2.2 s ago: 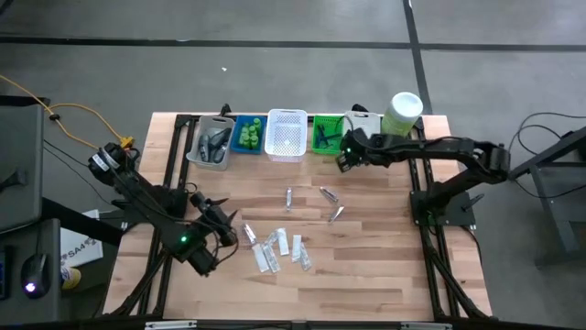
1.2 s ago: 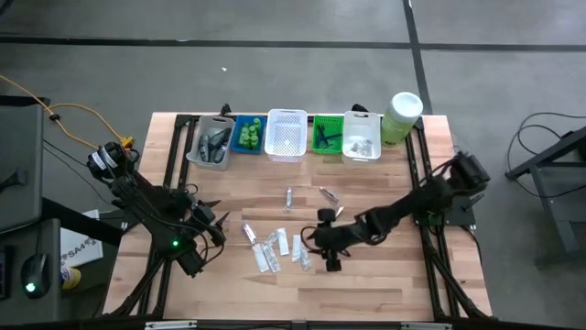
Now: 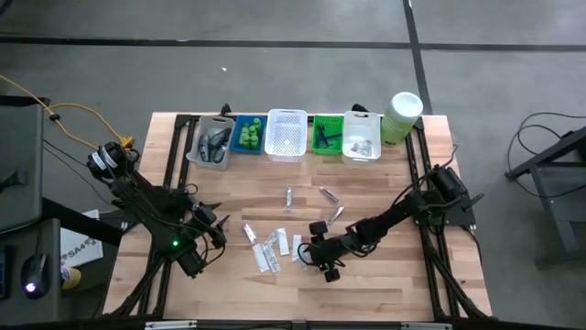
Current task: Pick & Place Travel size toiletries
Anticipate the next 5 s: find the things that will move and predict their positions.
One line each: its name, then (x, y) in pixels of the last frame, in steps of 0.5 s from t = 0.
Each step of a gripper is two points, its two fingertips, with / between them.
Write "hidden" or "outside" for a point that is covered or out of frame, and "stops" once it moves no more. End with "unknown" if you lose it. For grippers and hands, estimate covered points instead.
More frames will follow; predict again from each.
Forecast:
white toiletry sachet: (304, 257) (303, 257) (303, 257) hidden hidden hidden (363, 142) stops
robot's left gripper: (222, 204)/(230, 215) (222, 204)/(230, 215) (221, 205)/(229, 215) (221, 205)/(229, 215) (221, 205)/(229, 216) (221, 205)/(229, 216) (221, 207)/(229, 218) (221, 210)/(229, 221) (221, 212)/(229, 222) (222, 213)/(230, 224) (223, 217)/(231, 227)
robot's right gripper: (306, 264)/(303, 253) (304, 265)/(301, 254) (307, 262)/(305, 254) (306, 257)/(306, 256) (316, 229)/(316, 229) (349, 166)/(349, 166) (360, 137)/(360, 137) (361, 138)/(362, 134) (348, 148)/(355, 139) (317, 205)/(318, 193) (303, 243)/(302, 229)

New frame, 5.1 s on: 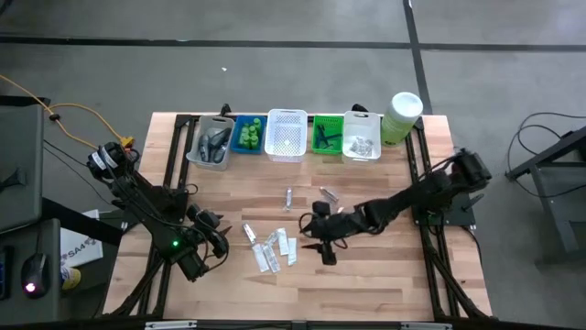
robot's left gripper: (223, 217)/(231, 227) (223, 218)/(231, 229) (224, 219)/(231, 229) (224, 219)/(231, 229) (227, 210)/(235, 220) (233, 210)/(239, 221) stops
robot's right gripper: (302, 246)/(300, 233) (297, 257)/(295, 244) (289, 258)/(289, 245) (290, 258)/(290, 245) (294, 254)/(295, 246) (296, 251)/(296, 249) (297, 258)/(297, 244) (303, 257)/(304, 243) (306, 251)/(306, 247) (306, 235)/(306, 235) (341, 161)/(341, 160)

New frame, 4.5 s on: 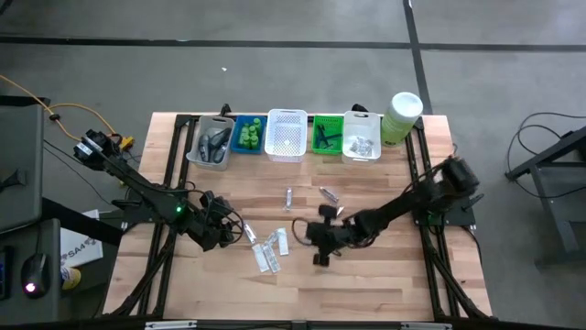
robot's left gripper: (234, 211)/(239, 222) (234, 211)/(239, 223) (234, 212)/(239, 223) (233, 213)/(239, 225) (237, 218)/(242, 229) (241, 222)/(245, 234) (242, 223)/(246, 235) (250, 230)/(253, 241) (256, 245)/(257, 257) (255, 244)/(260, 259) (256, 245)/(261, 260)
robot's right gripper: (306, 235)/(306, 235) (341, 161)/(341, 160) (366, 139)/(366, 139) (365, 139)/(370, 132) (354, 157)/(361, 149) (329, 189)/(333, 179) (313, 217)/(315, 206) (316, 222)/(321, 210) (315, 227)/(319, 216) (316, 231)/(319, 220) (315, 233)/(319, 221)

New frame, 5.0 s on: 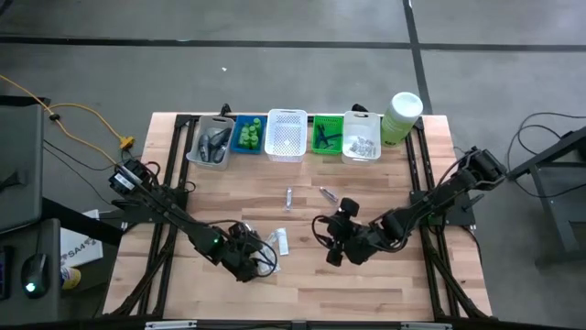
white toiletry sachet: (260, 258) (260, 258) (261, 254) (259, 250) (267, 240) (279, 229) (284, 226) (284, 226) (285, 226) (324, 194) hidden
robot's left gripper: (256, 245)/(261, 260) (256, 245)/(260, 259) (256, 250)/(258, 256) (254, 256)/(255, 256) (270, 242)/(270, 242) (286, 228)/(286, 228) (288, 226)/(288, 226) (287, 226)/(287, 226) (285, 223)/(286, 231) (260, 211)/(264, 223) (255, 216)/(258, 228)
robot's right gripper: (315, 233)/(319, 221) (315, 233)/(319, 221) (315, 234)/(319, 222) (316, 235)/(319, 224) (318, 237)/(320, 226) (297, 239)/(299, 226) (285, 234)/(288, 222) (287, 230)/(287, 228) (287, 229)/(287, 229) (316, 182)/(316, 182) (364, 141)/(364, 141)

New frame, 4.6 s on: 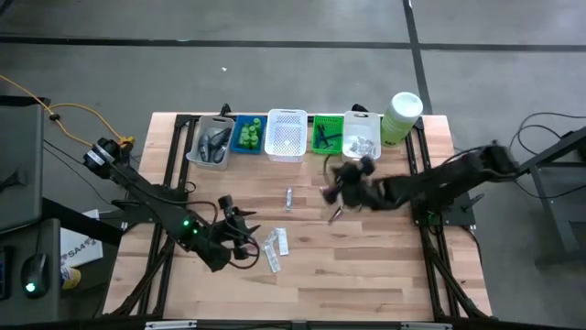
white toiletry sachet: (333, 186) hidden hidden hidden (363, 148) stops
robot's left gripper: (258, 212)/(261, 224) (255, 216)/(258, 228) (255, 217)/(258, 228) (255, 220)/(259, 231) (265, 232)/(264, 243) (272, 232)/(267, 242) (274, 231)/(268, 243) (277, 229)/(271, 240) (275, 231)/(270, 240) stops
robot's right gripper: (329, 168)/(329, 168) (364, 140)/(365, 140) (361, 144)/(366, 142) (353, 148)/(361, 143) (333, 184)/(338, 177) (332, 196)/(336, 188) (331, 198)/(335, 190) stops

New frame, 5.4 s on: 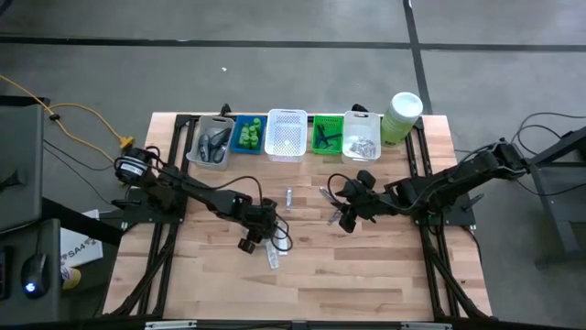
printed white toiletry sachet: (270, 238) (272, 237) (274, 236) (272, 230) (273, 224) (279, 225) (284, 226) (286, 227) (288, 227) (291, 225) hidden
robot's left gripper: (272, 229)/(268, 238) (273, 231)/(268, 239) (268, 237)/(268, 237) (263, 231)/(263, 231) (265, 224)/(265, 224) (274, 226)/(274, 226) (279, 237)/(279, 237) (282, 241)/(282, 241) (283, 241)/(283, 241) (282, 232)/(281, 235) (271, 210)/(269, 220)
robot's right gripper: (332, 203)/(335, 195) (332, 203)/(335, 195) (332, 204)/(335, 196) (325, 207)/(329, 199) (296, 223)/(298, 214) (289, 233)/(290, 224) (288, 237)/(287, 223) (284, 239)/(282, 227) (283, 234)/(283, 232) (285, 234)/(285, 234) (302, 197)/(302, 197)

